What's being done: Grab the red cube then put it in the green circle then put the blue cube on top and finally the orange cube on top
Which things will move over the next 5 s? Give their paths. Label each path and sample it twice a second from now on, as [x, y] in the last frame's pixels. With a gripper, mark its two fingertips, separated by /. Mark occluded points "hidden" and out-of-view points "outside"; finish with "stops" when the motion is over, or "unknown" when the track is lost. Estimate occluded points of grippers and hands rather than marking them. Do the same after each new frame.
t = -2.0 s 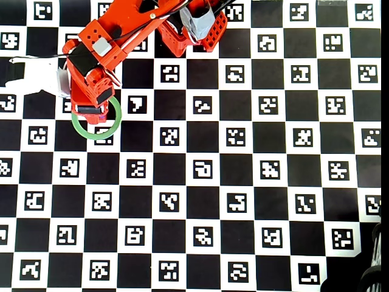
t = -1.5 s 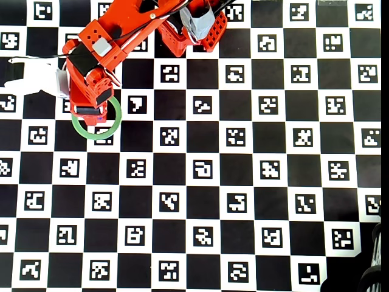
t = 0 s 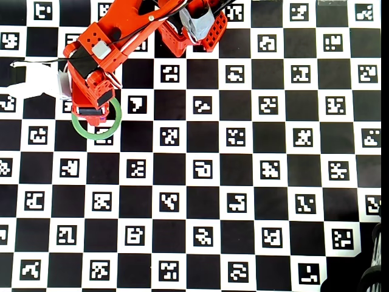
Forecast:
red robot gripper: [95, 123]/[95, 104] [96, 123]/[96, 104] [97, 127]/[96, 105] [102, 137]/[98, 103] [103, 131]/[100, 95] [88, 113]/[90, 76] [73, 94]/[80, 56] [71, 82]/[78, 45] [76, 76]/[82, 40] [81, 71]/[88, 35] [81, 71]/[88, 36]

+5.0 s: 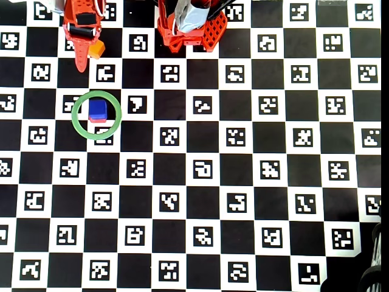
red robot gripper: [81, 71]/[88, 36] [81, 67]/[89, 33] [89, 70]/[96, 37] [90, 72]/[97, 40] [89, 75]/[97, 42] [87, 76]/[97, 43] [85, 76]/[98, 43] [83, 76]/[98, 43] [78, 75]/[98, 42] [79, 71]/[99, 42] [85, 62]/[99, 42]

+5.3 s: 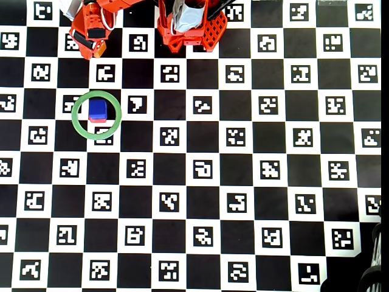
orange cube: [96, 48] [94, 47] [73, 50] [69, 67] [76, 90] [87, 101] [94, 102] [95, 105] [95, 106] [93, 105] [94, 103]
red robot gripper: [89, 57]/[99, 42] [86, 57]/[97, 41] [65, 60]/[77, 44] [62, 77]/[73, 60] [72, 101]/[79, 83] [83, 112]/[88, 94] [92, 114]/[94, 95] [94, 118]/[95, 98] [94, 119]/[95, 99] [91, 117]/[93, 97] [92, 115]/[94, 96]

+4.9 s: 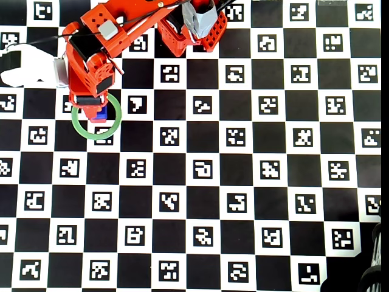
red robot gripper: [91, 115]/[93, 96] [95, 117]/[96, 97] [94, 119]/[95, 99] [95, 119]/[96, 99] [95, 120]/[96, 100] [96, 123]/[97, 98] [97, 127]/[97, 96] [98, 132]/[97, 94] [120, 130]/[118, 101] [149, 126]/[145, 110] [177, 122]/[171, 119]

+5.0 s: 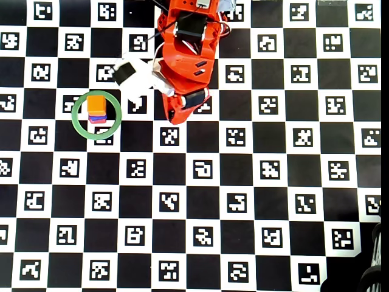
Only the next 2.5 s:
red robot gripper: [177, 122]/[171, 119] [186, 118]/[180, 116] [194, 112]/[188, 109] [196, 106]/[191, 103] [198, 105]/[192, 103] [201, 104]/[195, 102]

